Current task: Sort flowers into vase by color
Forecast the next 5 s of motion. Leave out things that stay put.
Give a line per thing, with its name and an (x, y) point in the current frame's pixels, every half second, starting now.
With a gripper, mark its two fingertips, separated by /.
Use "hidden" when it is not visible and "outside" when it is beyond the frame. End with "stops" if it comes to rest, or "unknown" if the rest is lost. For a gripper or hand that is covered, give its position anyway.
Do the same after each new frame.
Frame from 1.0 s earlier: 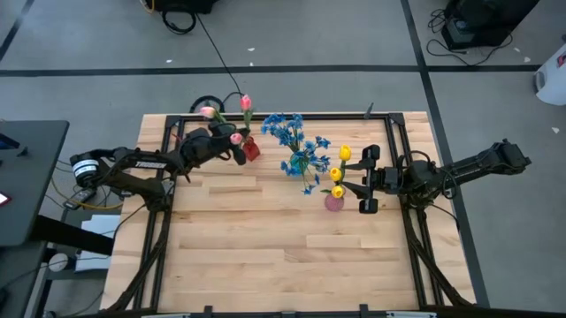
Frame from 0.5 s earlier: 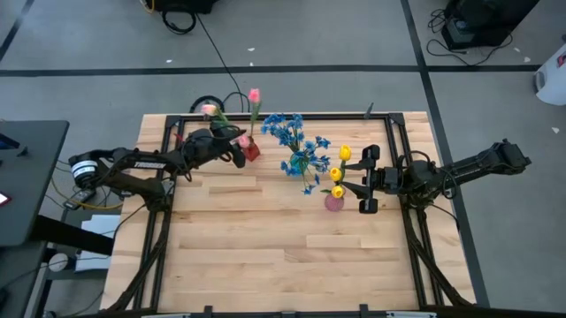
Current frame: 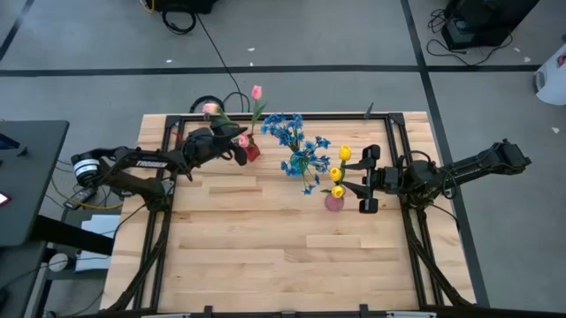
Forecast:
robot's left gripper: (248, 128)/(253, 134) (255, 123)/(259, 129) (256, 128)/(257, 129) (256, 130)/(258, 132) (253, 129)/(256, 133) (246, 129)/(249, 134) (233, 141)/(236, 147) (232, 168)/(231, 174) (219, 171)/(219, 178) (213, 179)/(212, 185) (217, 191)/(216, 195)
robot's right gripper: (341, 182)/(342, 166) (341, 182)/(342, 167) (341, 182)/(342, 167) (341, 182)/(342, 167) (340, 183)/(341, 167) (343, 188)/(342, 172) (353, 186)/(351, 171) (374, 179)/(370, 164) (371, 174)/(370, 160) (366, 181)/(365, 168) (366, 182)/(364, 169)

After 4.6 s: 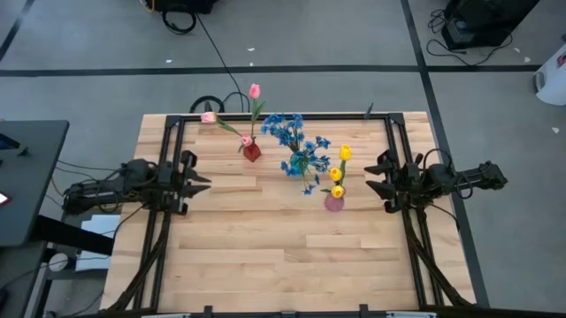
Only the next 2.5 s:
robot's left gripper: (211, 181)/(210, 186) (219, 194)/(218, 197) stops

